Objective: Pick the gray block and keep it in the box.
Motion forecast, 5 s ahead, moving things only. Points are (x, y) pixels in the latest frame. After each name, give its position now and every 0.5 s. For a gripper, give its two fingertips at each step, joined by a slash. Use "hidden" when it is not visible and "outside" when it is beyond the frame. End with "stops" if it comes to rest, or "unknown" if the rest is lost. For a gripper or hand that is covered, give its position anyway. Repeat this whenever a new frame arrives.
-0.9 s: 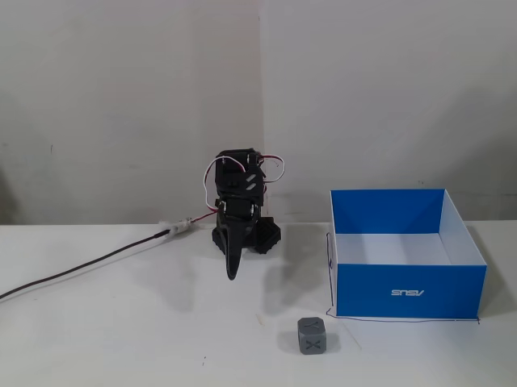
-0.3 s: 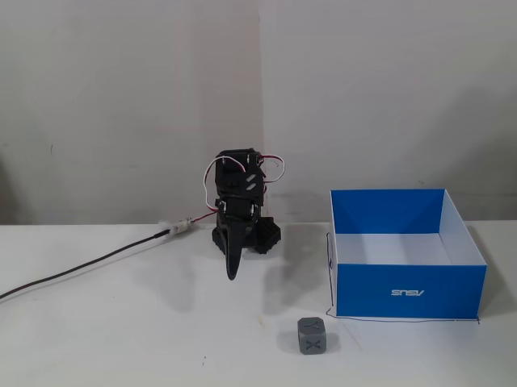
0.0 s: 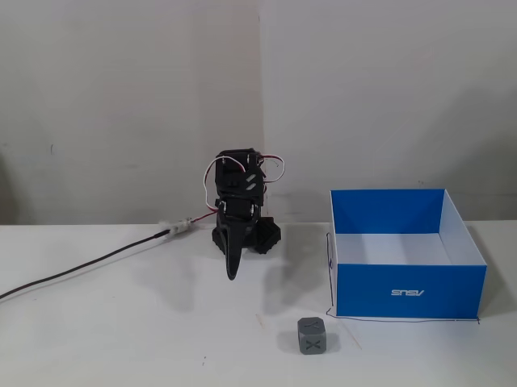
gray block: (312, 335) (312, 335) (312, 335) (312, 335) (312, 335) (306, 327) (300, 319) (336, 261) (372, 218) (401, 236) (430, 253)
gripper: (234, 279)/(234, 279) (244, 276)/(244, 276) (260, 257)/(260, 257) (292, 292)/(300, 297) (303, 316)/(317, 333) (304, 333)/(317, 354) (293, 323)/(298, 335) (306, 252)/(313, 256) (374, 229)/(389, 228) (397, 221)/(418, 221) (381, 218)/(384, 218)

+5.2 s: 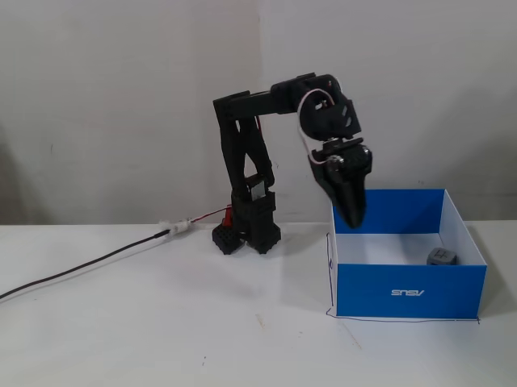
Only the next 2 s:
gripper: (357, 229)/(357, 229) (272, 277)/(272, 277) (247, 286)/(247, 286) (251, 279)/(251, 279) (237, 278)/(237, 278)

